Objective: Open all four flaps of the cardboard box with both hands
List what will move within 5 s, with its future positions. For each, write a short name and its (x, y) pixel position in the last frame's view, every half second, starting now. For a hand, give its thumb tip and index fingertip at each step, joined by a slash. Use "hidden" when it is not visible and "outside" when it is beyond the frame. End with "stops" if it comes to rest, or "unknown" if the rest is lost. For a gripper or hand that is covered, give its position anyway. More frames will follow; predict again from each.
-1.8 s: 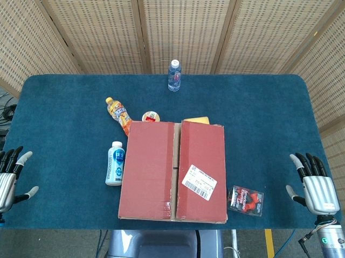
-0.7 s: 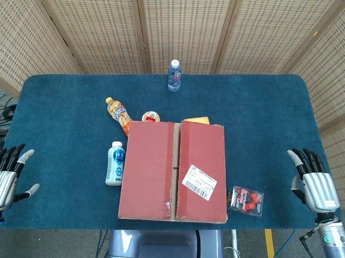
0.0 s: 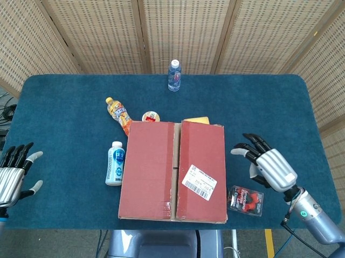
left robot hand: (42, 182)/(42, 153) (43, 182)/(44, 154) (43, 182)/(44, 155) (44, 184)/(45, 156) (45, 184)/(46, 157) (46, 185)/(47, 157) (46, 184)/(48, 156) (46, 184)/(47, 156) (45, 184)/(46, 156) (47, 184)/(48, 156) (59, 179)/(65, 152)
right robot hand: (253, 164)/(232, 152) (208, 166)/(187, 163) (191, 170)/(174, 170) (188, 170)/(173, 169) (190, 170)/(177, 170) (194, 168)/(184, 168) (206, 159)/(196, 159) (220, 148)/(210, 147) (237, 137)/(227, 135) (255, 129)/(246, 128) (267, 129)/(255, 122)

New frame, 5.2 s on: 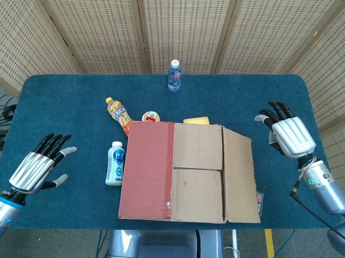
left robot hand: (66, 176)/(76, 149) (87, 172)/(102, 152) (123, 171)/(142, 162) (153, 173)/(172, 169) (171, 177)/(185, 175) (172, 174)/(178, 177) (166, 167)/(170, 169) (154, 162)/(160, 164) (136, 158)/(144, 159) (111, 155)/(121, 155) (86, 155)/(97, 154)
right robot hand: (271, 132)/(256, 119) (277, 143)/(264, 123) (284, 150)/(272, 129) (285, 152)/(274, 130) (285, 151)/(273, 130) (286, 152)/(275, 130) (284, 150)/(274, 129) (281, 149)/(270, 128) (279, 149)/(268, 129) (275, 149)/(264, 129) (273, 150)/(262, 129)

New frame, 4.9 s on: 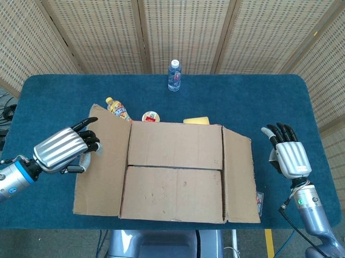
left robot hand: (88, 155)/(99, 154) (77, 154)/(88, 155) (101, 166)/(106, 137) (119, 168)/(126, 134) (132, 168)/(144, 135) (140, 169)/(153, 138) (143, 167)/(155, 134) (142, 162)/(152, 124) (137, 135)/(144, 97) (139, 113)/(143, 76) (135, 107)/(138, 71)
right robot hand: (273, 149)/(262, 129) (273, 151)/(262, 131) (273, 152)/(266, 131) (274, 152)/(268, 130) (276, 151)/(270, 129) (278, 151)/(273, 129) (282, 152)/(277, 129) stops

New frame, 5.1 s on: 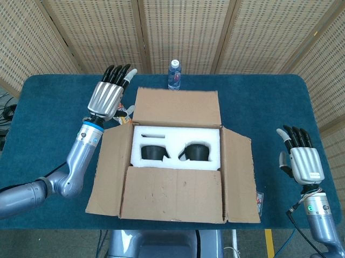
left robot hand: (134, 107)/(136, 70) (140, 133)/(137, 112) (143, 160)/(142, 147) (147, 176)/(146, 161) (148, 182)/(146, 167) (147, 182)/(146, 168) (144, 184)/(149, 173) (134, 197)/(149, 194) (112, 221)/(133, 228) (106, 219)/(127, 226) (108, 206)/(127, 210)

